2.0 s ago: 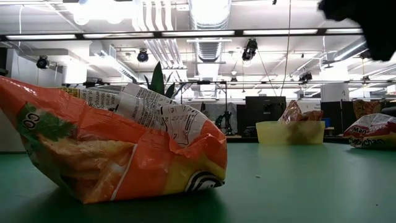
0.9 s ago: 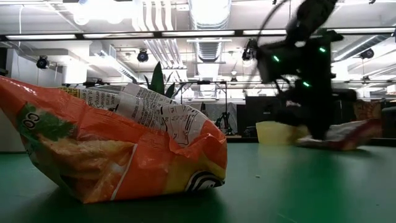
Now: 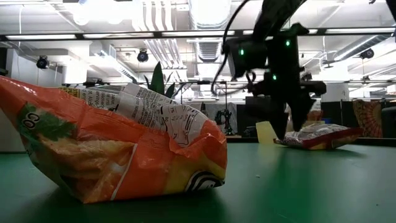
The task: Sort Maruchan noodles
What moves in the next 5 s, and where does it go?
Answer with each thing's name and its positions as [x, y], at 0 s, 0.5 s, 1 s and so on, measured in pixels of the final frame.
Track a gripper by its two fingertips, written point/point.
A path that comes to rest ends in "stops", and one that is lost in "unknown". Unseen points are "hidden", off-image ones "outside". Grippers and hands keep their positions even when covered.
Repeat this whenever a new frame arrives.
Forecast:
dark red ramen packet: [318, 137] [318, 137] [286, 136] [270, 131] [254, 127] [259, 129] [261, 134] [242, 133] [236, 133] stops
robot's left gripper: outside outside outside outside outside outside [161, 3]/[161, 5] [185, 28]/[184, 29] [218, 66]/[218, 69] [221, 114]/[220, 118] [222, 124]/[222, 127]
robot's right gripper: [285, 137]/[298, 130] [294, 154]/[303, 146] [269, 147]/[270, 147] [206, 122]/[206, 122] [240, 104]/[240, 104] [253, 123]/[253, 123] [276, 141]/[277, 141] [245, 141]/[246, 141] [250, 121]/[260, 129] [248, 106]/[264, 120] [232, 125]/[251, 142]

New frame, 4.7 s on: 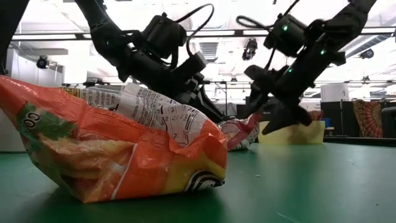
dark red ramen packet: [236, 133] [236, 128] [236, 124] [241, 110] [252, 84] [261, 94] [270, 112] [278, 126] stops
robot's left gripper: [220, 114]/[220, 117] [226, 129]/[226, 132] [213, 115]/[212, 118] [185, 38]/[185, 38] [153, 4]/[153, 4] outside outside stops
robot's right gripper: [246, 118]/[265, 132] [226, 132]/[245, 147] [226, 127]/[234, 135] [228, 106]/[233, 111] [242, 86]/[247, 89] [272, 95]/[277, 95] [273, 117]/[278, 117] [278, 128]/[283, 127] [274, 121]/[281, 121] [270, 119]/[275, 118] [269, 118]/[273, 117]

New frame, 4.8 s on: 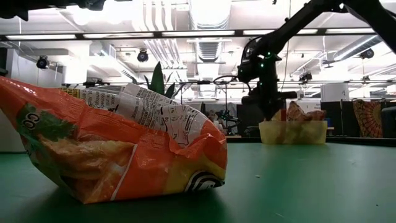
crumpled orange ramen packet: [114, 141] [114, 141] [114, 141] [114, 141] [114, 141] [113, 140] [108, 139] [103, 138] [110, 139] [116, 140] [116, 140]
robot's left gripper: outside outside [144, 19]/[144, 19] [144, 14]/[144, 14] [124, 43]/[120, 39] [146, 91]/[119, 81] [135, 122]/[108, 121] [124, 119]/[123, 119] [136, 32]/[136, 32] [139, 79]/[119, 67] [138, 97]/[102, 81]
robot's right gripper: [271, 124]/[274, 124] [265, 100]/[272, 100] [243, 82]/[246, 85] [254, 72]/[252, 76] [263, 22]/[261, 27] [271, 17]/[268, 20] [270, 15]/[268, 18] [270, 15]/[268, 18] [270, 17]/[268, 20] stops

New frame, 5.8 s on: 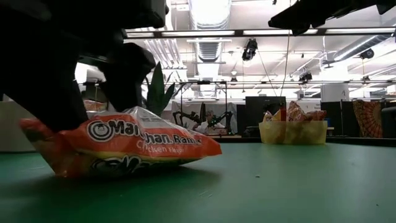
crumpled orange ramen packet: [116, 143] [120, 131] [101, 84] [60, 64] [31, 64] [28, 78] [24, 91] [22, 99] [20, 105] stops
robot's left gripper: [136, 131]/[90, 147] [125, 126]/[113, 128] [110, 82]/[109, 82] [51, 38]/[51, 38] [34, 75]/[34, 75] [34, 84]/[37, 82] [34, 72]/[41, 68] [67, 62]/[68, 60] [39, 96]/[39, 96] [49, 83]/[49, 83] outside

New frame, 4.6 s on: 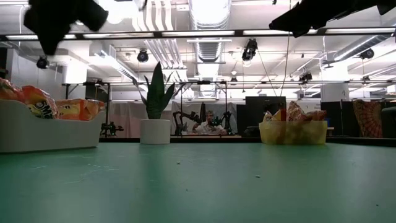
robot's left gripper: [50, 61]/[50, 61] outside outside outside [24, 95]/[24, 95] [44, 107]/[44, 107] [83, 85]/[83, 85] [85, 95]/[85, 95] [86, 102]/[86, 102] [84, 115]/[84, 115] [80, 126]/[80, 126]
robot's right gripper: [272, 24]/[270, 26] [272, 24]/[270, 27] [272, 23]/[269, 26] [272, 23]/[270, 26] [272, 23]/[270, 26] outside outside/[240, 5] [221, 28]/[221, 35] [208, 96]/[210, 101] [191, 114]/[193, 119] [189, 110]/[198, 125]

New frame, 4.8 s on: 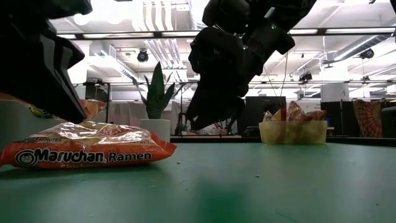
flat orange ramen packet: [87, 147] [85, 147] [65, 147] [62, 145] [62, 143] [61, 141] [60, 138] [61, 132] [65, 121] [88, 61] [90, 46]
robot's left gripper: [83, 118]/[83, 118] [74, 131]/[74, 131] [49, 145]/[49, 145] [4, 129]/[4, 129] outside [1, 161]/[1, 161] [11, 156]/[11, 156] [13, 151]/[13, 151] [18, 51]/[18, 51] outside outside
robot's right gripper: [191, 113]/[196, 123] [199, 109]/[211, 129] [177, 109]/[194, 134] [137, 104]/[158, 136] [97, 106]/[119, 145] [84, 79]/[102, 123] [56, 95]/[76, 137] [63, 104]/[72, 124] [80, 96]/[84, 106] [97, 52]/[102, 56] [103, 33]/[107, 37]

